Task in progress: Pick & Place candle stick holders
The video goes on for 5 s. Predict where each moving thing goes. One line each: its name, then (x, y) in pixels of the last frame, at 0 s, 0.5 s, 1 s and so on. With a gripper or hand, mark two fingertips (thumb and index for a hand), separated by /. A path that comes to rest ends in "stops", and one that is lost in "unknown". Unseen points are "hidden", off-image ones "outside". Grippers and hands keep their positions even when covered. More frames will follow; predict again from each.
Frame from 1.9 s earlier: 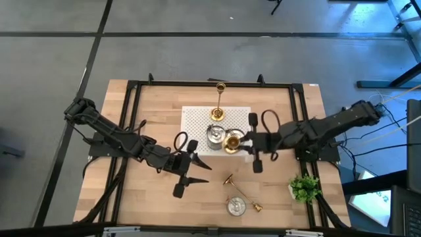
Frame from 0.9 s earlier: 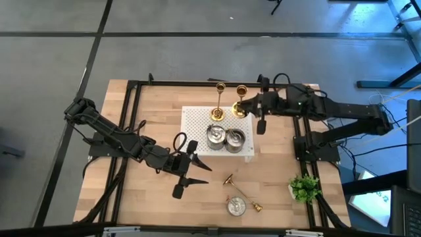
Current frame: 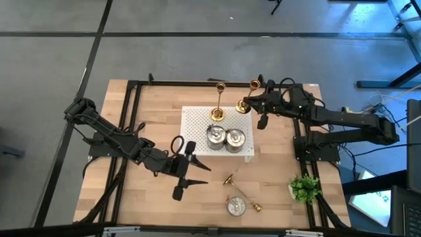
short brass candlestick: (247, 98) (244, 102) (246, 104) (246, 105) (242, 107) stops
hand on the right: outside outside outside outside outside outside outside outside outside (33, 46)/(38, 50) (1, 100)/(6, 103)
robot's left gripper: (211, 171)/(208, 182) (216, 169)/(214, 180) (218, 173)/(216, 185) (218, 174)/(216, 185) (218, 174)/(216, 186) (217, 174)/(215, 185) (217, 174)/(215, 185) (218, 176)/(216, 187) stops
robot's right gripper: (243, 99)/(243, 98) (241, 104)/(241, 103) (242, 105)/(242, 104) (243, 106)/(243, 105) (239, 108)/(239, 108) (238, 108)/(238, 107) (238, 108)/(238, 108) (238, 110)/(238, 107) (238, 110)/(238, 107) (238, 111)/(238, 107) (239, 115)/(239, 106)

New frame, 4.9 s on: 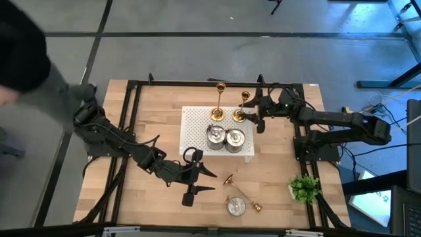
robot's left gripper: (217, 178)/(215, 189) (216, 180)/(214, 190) (215, 181)/(213, 192) (215, 181)/(212, 192) (214, 177)/(212, 188) (214, 174)/(212, 184) (216, 170)/(214, 180) (212, 181)/(209, 191) (208, 195)/(206, 205) (213, 205)/(211, 216) (210, 211)/(209, 222)
robot's right gripper: (238, 114)/(238, 106) (242, 114)/(242, 103) (251, 113)/(253, 102) (259, 127)/(257, 115) (264, 146)/(258, 133) (264, 158)/(258, 146) (262, 168)/(256, 156) (259, 174)/(254, 161) (254, 195)/(248, 182) (252, 206)/(247, 192) (255, 222)/(252, 208)

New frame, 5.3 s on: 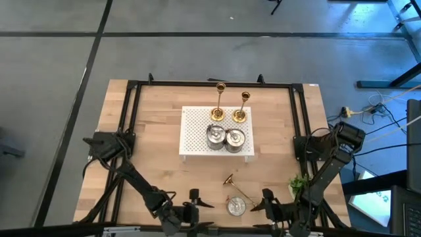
round silver candle holder: (236, 206) (236, 206) (236, 206) (235, 206) (232, 206) (230, 205) (227, 203) (224, 201) (223, 200) (221, 200) (214, 202)
robot's left gripper: (214, 208)/(214, 222) (224, 199)/(224, 216) (229, 198)/(228, 216) (231, 195)/(230, 213) (229, 196)/(228, 213) (229, 195)/(228, 213) (230, 193)/(230, 212) (227, 192)/(227, 212) (228, 191)/(228, 210) (226, 192)/(226, 209) (221, 196)/(222, 214)
robot's right gripper: (253, 226)/(251, 211) (251, 219)/(251, 205) (250, 217)/(250, 204) (243, 213)/(243, 201) (237, 213)/(238, 200) (235, 211)/(235, 198) (233, 211)/(234, 198) (232, 210)/(233, 198) (231, 210)/(232, 198) (231, 214)/(231, 201) (233, 219)/(232, 206)

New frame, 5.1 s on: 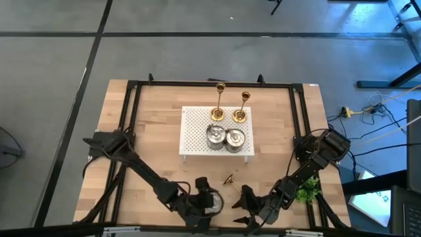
round silver candle holder: (212, 202) (196, 181) (186, 152) (189, 142) (193, 138) (194, 138) stops
robot's left gripper: (219, 193)/(220, 211) (201, 168)/(206, 187) (189, 141)/(196, 158) (197, 133)/(200, 150) (198, 130)/(202, 146) (198, 131)/(202, 146) (199, 131)/(203, 147) (199, 131)/(203, 148) (199, 127)/(204, 145) (199, 119)/(205, 137) (203, 111)/(207, 128)
robot's right gripper: (233, 221)/(232, 208) (238, 233)/(233, 220) (238, 233)/(232, 220) (237, 232)/(232, 218) stops

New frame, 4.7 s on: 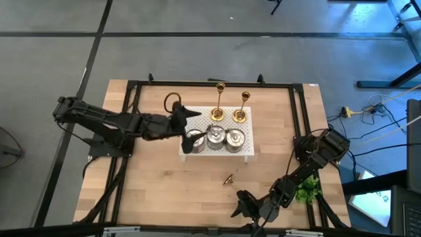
robot's left gripper: (202, 114)/(208, 133) (206, 122)/(208, 135) (216, 141)/(216, 145) (214, 134)/(214, 134) (209, 131)/(209, 132) (209, 135)/(209, 135) (215, 139)/(215, 139) (214, 137)/(214, 137) (213, 143)/(213, 143) (215, 144)/(215, 144) (219, 144)/(219, 144)

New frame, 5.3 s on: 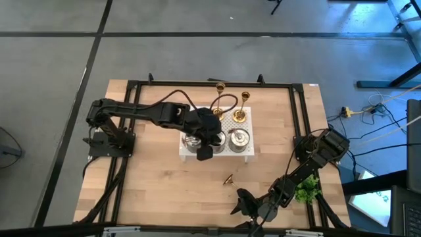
robot's left gripper: (220, 142)/(220, 142) (222, 153)/(222, 153) (206, 207)/(206, 207) (211, 227)/(211, 227) (221, 216)/(221, 216) (224, 204)/(223, 208) (227, 200)/(225, 204) (231, 195)/(229, 200) (236, 191)/(234, 197) (236, 189)/(234, 194) (238, 193)/(236, 198)
robot's right gripper: (235, 227)/(231, 214) (235, 228)/(231, 214) outside/(230, 228) outside/(235, 236) outside/(239, 226) (248, 224)/(248, 208) (247, 234)/(244, 218) outside/(249, 227) outside outside/(248, 233) (250, 236)/(245, 222)

